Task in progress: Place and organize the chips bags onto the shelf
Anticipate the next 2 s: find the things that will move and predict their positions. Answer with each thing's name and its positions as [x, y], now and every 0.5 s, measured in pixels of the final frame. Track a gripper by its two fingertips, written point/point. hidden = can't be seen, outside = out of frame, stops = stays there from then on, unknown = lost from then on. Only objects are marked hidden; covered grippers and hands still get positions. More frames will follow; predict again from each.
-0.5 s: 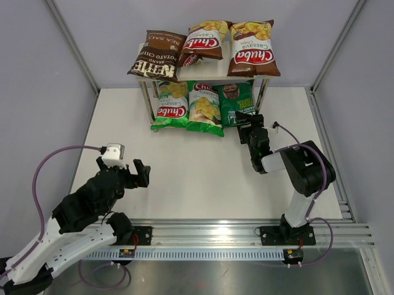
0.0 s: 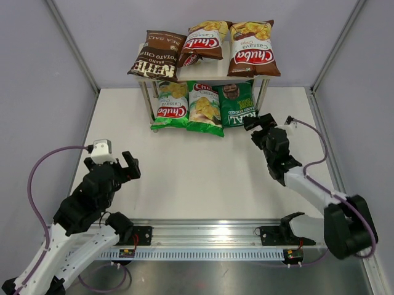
robot's right gripper: [246, 118]/[255, 131] [270, 130]/[293, 136] [279, 152]/[303, 154] [278, 152]/[302, 153] unknown

